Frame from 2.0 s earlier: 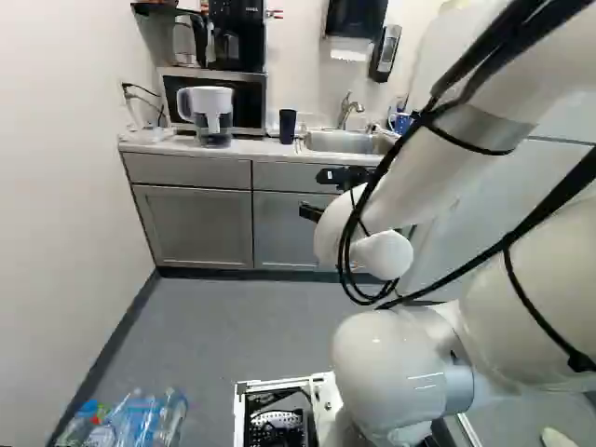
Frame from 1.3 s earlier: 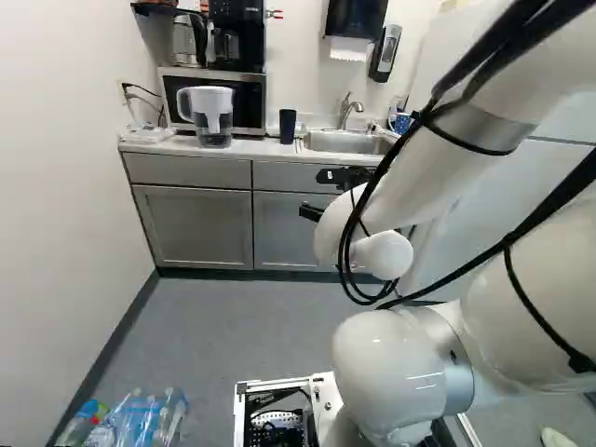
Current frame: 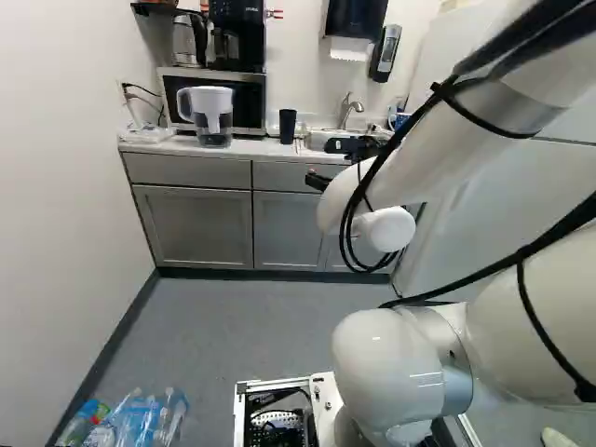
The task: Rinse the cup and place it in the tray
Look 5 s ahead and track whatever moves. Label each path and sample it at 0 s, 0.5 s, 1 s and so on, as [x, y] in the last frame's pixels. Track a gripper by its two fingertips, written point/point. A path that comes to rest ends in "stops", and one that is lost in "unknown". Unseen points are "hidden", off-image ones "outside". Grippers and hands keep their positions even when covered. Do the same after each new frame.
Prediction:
black two-finger gripper: [310, 172]/[364, 179] [311, 160]/[365, 167] [311, 147]/[365, 154] [311, 137]/[364, 143] [310, 127]/[364, 133] [310, 116]/[363, 123] [310, 110]/[363, 116] [310, 103]/[362, 109] [310, 98]/[362, 104] stops

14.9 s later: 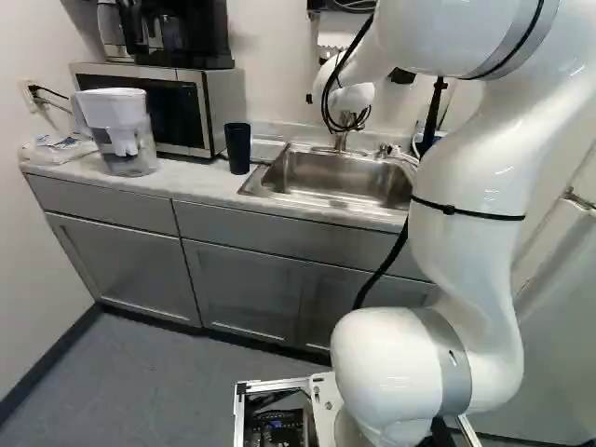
black two-finger gripper: [311, 99]/[353, 102] [311, 97]/[353, 100] [312, 95]/[353, 98] [311, 93]/[353, 96] [310, 93]/[352, 95] [309, 88]/[352, 92] [308, 82]/[352, 86] [308, 81]/[354, 86] [314, 88]/[360, 93] [323, 96]/[372, 102] [332, 106]/[381, 115]

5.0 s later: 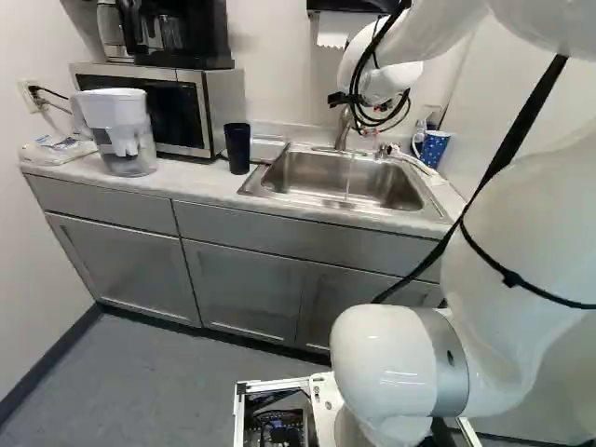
black two-finger gripper: [332, 106]/[381, 115] [335, 121]/[386, 132] [336, 132]/[388, 143] [336, 140]/[388, 150] [335, 145]/[388, 154] [334, 148]/[387, 156] [327, 148]/[381, 155] [317, 142]/[370, 150] [305, 128]/[356, 135] [291, 116]/[342, 122] [276, 113]/[327, 118]

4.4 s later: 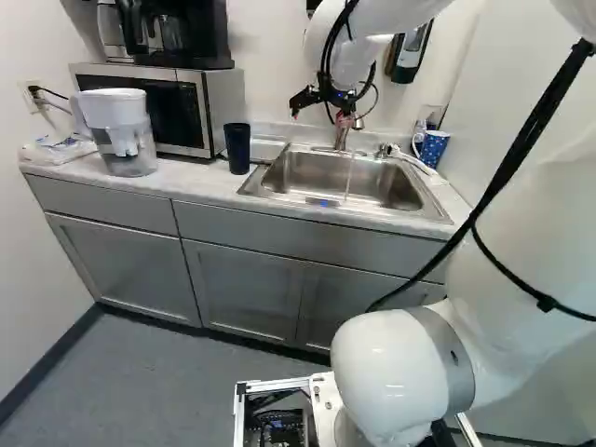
black two-finger gripper: [294, 116]/[346, 123] [279, 113]/[330, 119] [263, 110]/[315, 115] [248, 107]/[300, 112] [232, 107]/[285, 111] [223, 109]/[276, 114] [217, 114]/[270, 120] [214, 122]/[267, 129] [212, 131]/[265, 140] [217, 141]/[268, 149] [219, 148]/[268, 158]

